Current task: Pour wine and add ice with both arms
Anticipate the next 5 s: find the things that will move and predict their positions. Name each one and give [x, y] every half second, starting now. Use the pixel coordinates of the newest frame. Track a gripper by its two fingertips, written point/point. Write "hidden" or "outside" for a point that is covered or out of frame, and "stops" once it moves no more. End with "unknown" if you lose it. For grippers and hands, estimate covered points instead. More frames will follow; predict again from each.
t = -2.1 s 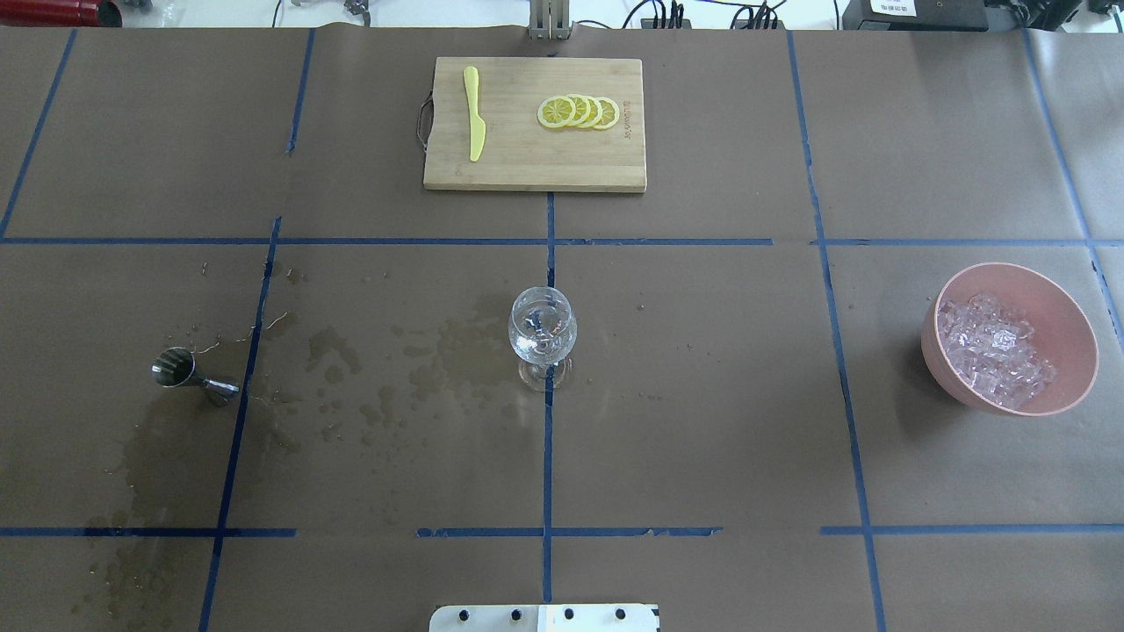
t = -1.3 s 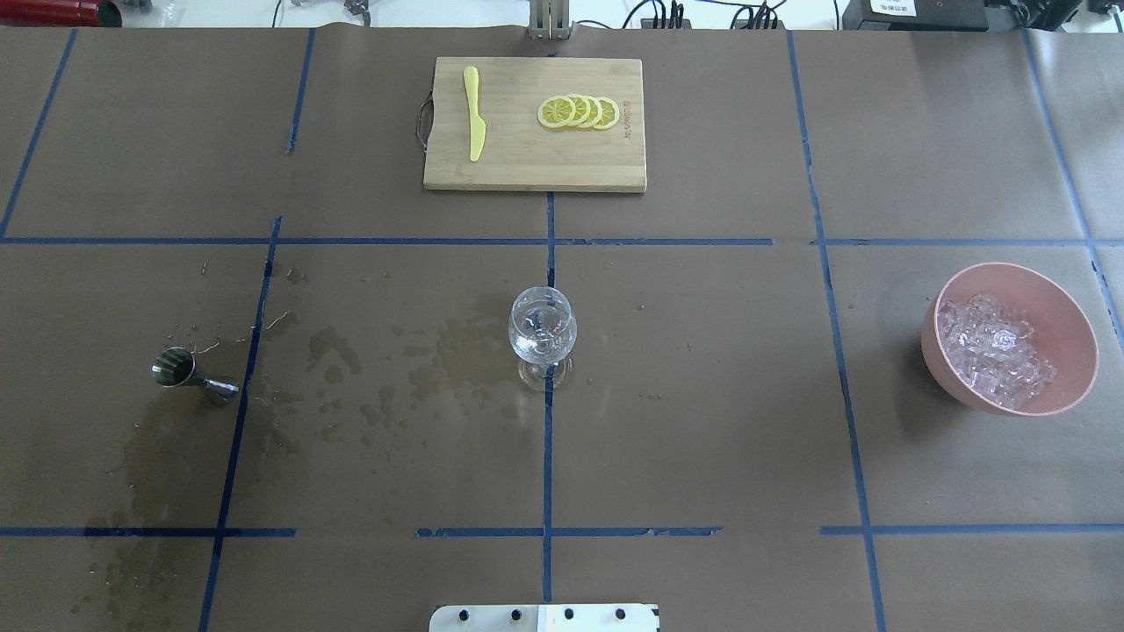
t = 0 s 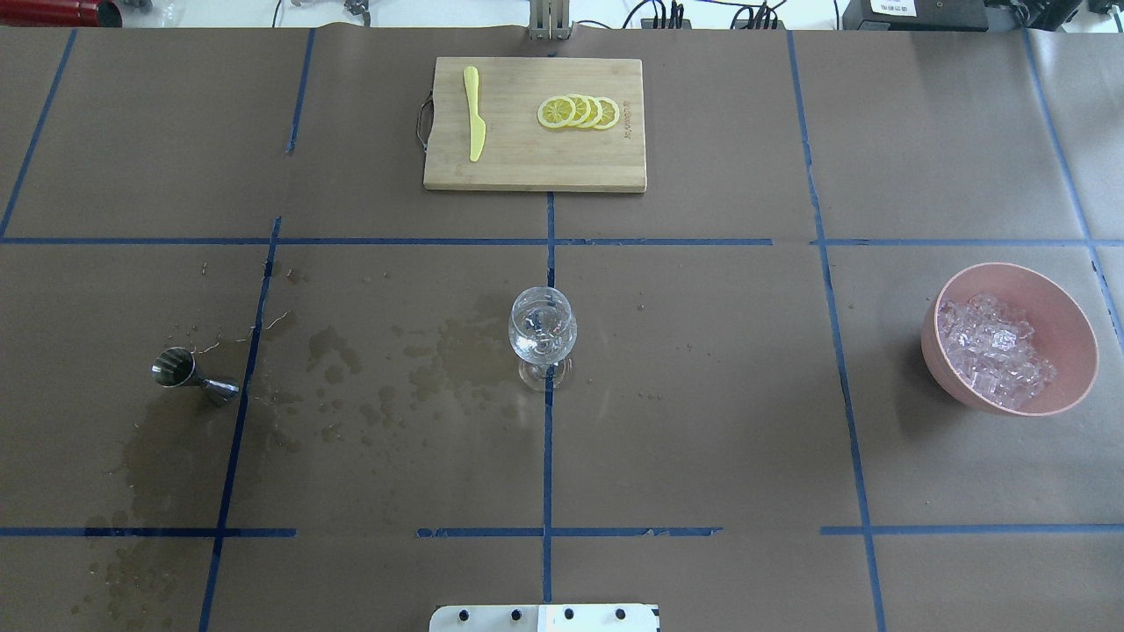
robot's left gripper: outside outside/[13, 185] [92, 212]/[154, 234] [145, 289]/[213, 304] [146, 334]/[215, 347] [150, 361]/[218, 372] [159, 376]/[221, 386] [178, 379]/[225, 387] stops

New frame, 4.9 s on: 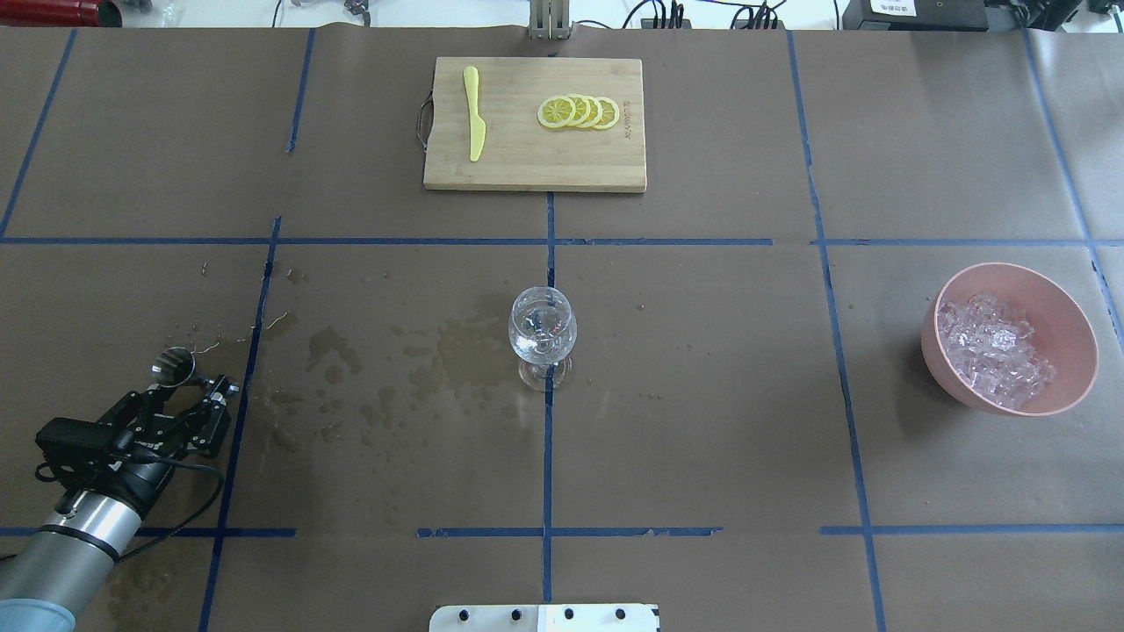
steel jigger: [193, 376] [191, 374] [188, 370] [186, 363] [226, 357] [334, 349] [426, 314] [476, 305] [497, 305] [504, 307] hidden
robot's left gripper: [181, 375]/[224, 382] [194, 374]/[214, 377] [196, 372]/[211, 374] [193, 360]/[208, 364] [234, 355]/[248, 365] [349, 346]/[360, 361] [429, 326]/[438, 342] [468, 318]/[477, 334] [470, 323]/[480, 339] stops

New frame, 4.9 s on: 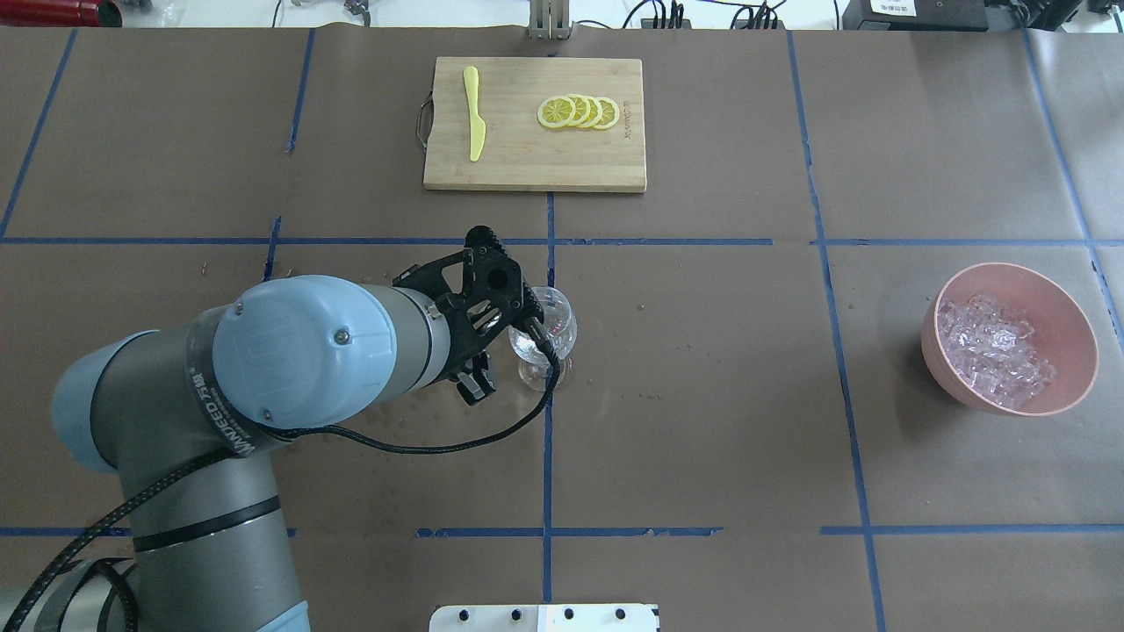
robot's left gripper: [468, 327]/[478, 343] [465, 331]/[475, 347] [464, 332]/[474, 349] [475, 334]/[484, 350] [468, 340]/[477, 357] [471, 338]/[480, 356] [464, 331]/[473, 349] [461, 332]/[470, 350] [461, 327]/[470, 345] [461, 309]/[470, 328] [422, 232]/[433, 252]

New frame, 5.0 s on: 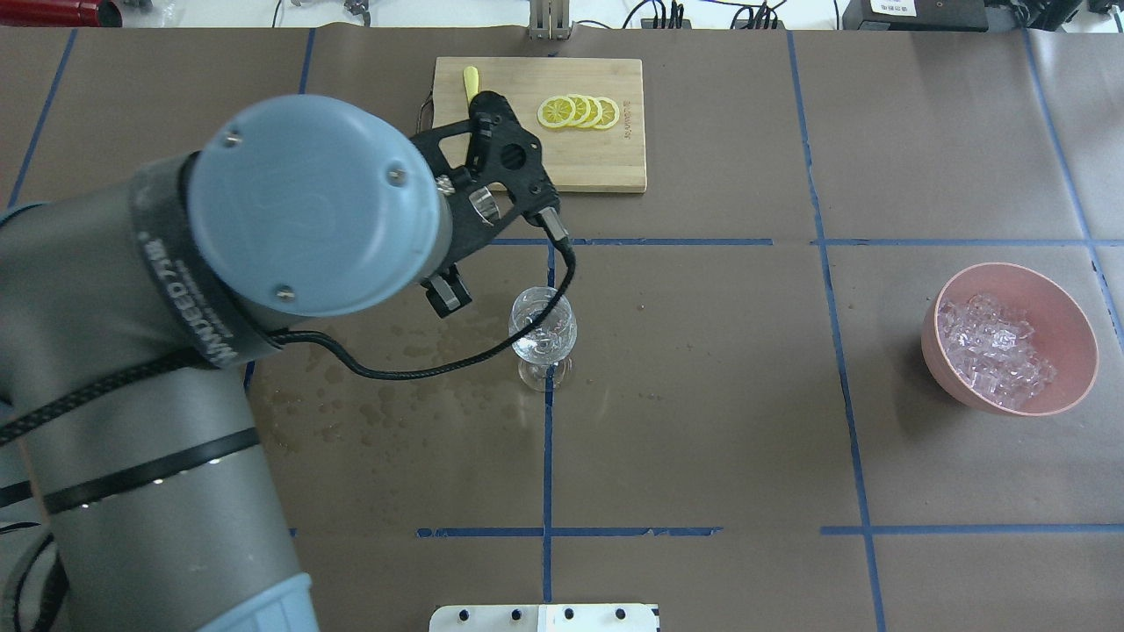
steel jigger: hidden hidden [272, 223] [182, 233] [149, 253] [171, 303] [193, 353] [200, 362] stops
robot's left gripper: [422, 232]/[433, 252] [353, 198]/[364, 217] [269, 237]/[282, 252] [189, 232]/[203, 242] [161, 256]/[176, 263] [188, 317]/[202, 323] [203, 353]/[216, 359] [208, 364]/[221, 370] [209, 367]/[222, 374] [197, 363]/[229, 377] [166, 350]/[227, 375]

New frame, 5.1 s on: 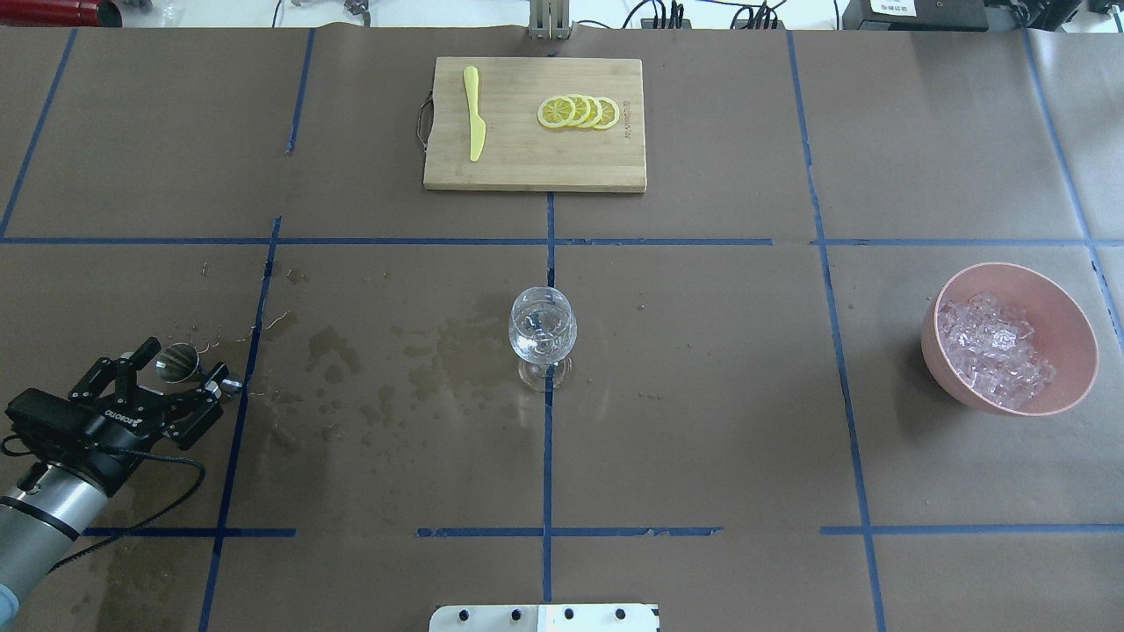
robot's left gripper: [161, 345]/[224, 368] [150, 327]/[216, 349] [134, 300]/[204, 330] [94, 220]/[171, 260] [23, 115]/[101, 171] outside/[3, 103] outside outside outside outside outside
robot's right gripper: outside outside outside outside outside outside outside outside outside outside [1086, 274]/outside

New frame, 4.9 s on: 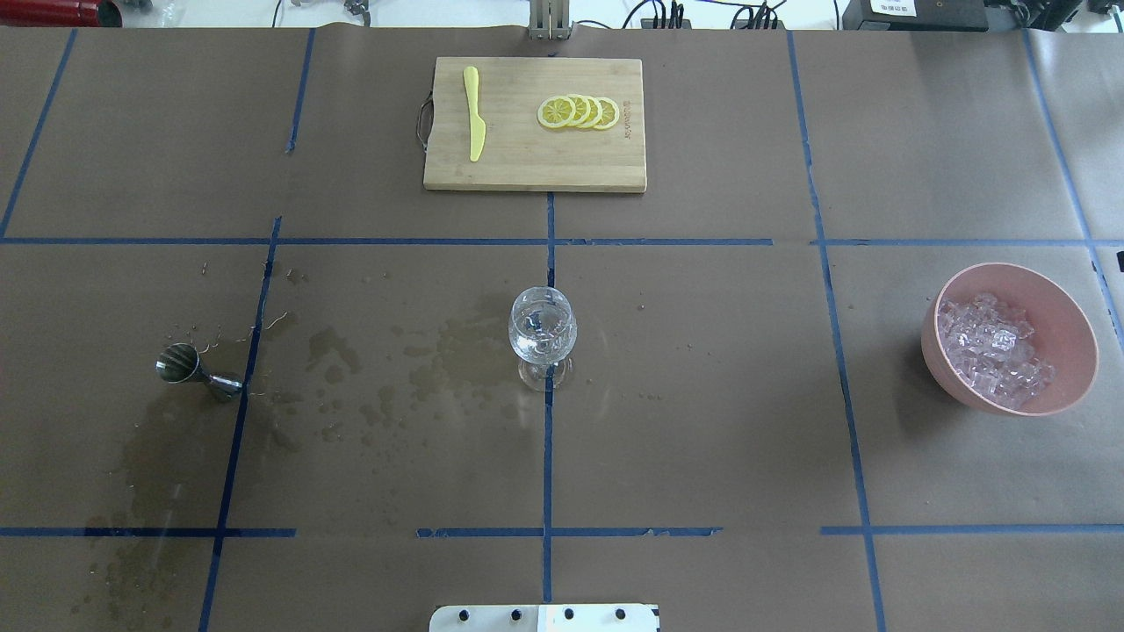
clear ice cube: [990, 339] [990, 339] [990, 339] [990, 339] [990, 339] [989, 337] [937, 305] [876, 267] [734, 265] [578, 270] [486, 290]
robot's right gripper: [1120, 264]/outside [1028, 299]/[1093, 296] [995, 324]/[1032, 323] [981, 336]/[1017, 335] [985, 340]/[1018, 339] [988, 339]/[1006, 338] [963, 315]/[981, 313] [879, 269]/[898, 266] [735, 266]/[757, 265] [616, 282]/[639, 281] [544, 299]/[566, 298]

